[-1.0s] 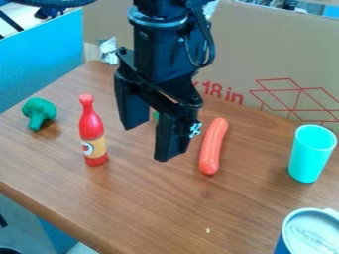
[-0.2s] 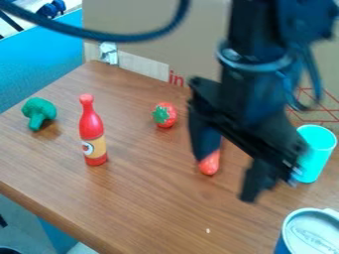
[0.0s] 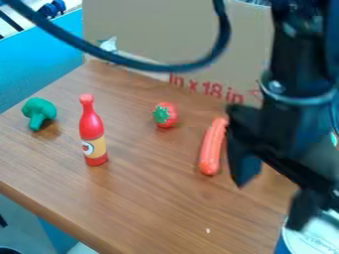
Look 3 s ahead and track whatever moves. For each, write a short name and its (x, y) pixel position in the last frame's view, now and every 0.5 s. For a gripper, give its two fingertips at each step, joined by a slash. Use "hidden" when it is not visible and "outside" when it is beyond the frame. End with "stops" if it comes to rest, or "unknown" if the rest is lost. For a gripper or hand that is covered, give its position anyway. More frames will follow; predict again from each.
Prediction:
blue alphabet soup can: (310, 249) (310, 249) (310, 249) (300, 250) (289, 250) (231, 224) (173, 197)
black robot gripper: (239, 186)/(292, 229) (307, 209)/(331, 250) (321, 235)/(337, 252) (298, 239)/(334, 252) (276, 244)/(329, 252) (204, 205)/(249, 224) (131, 166)/(168, 194)

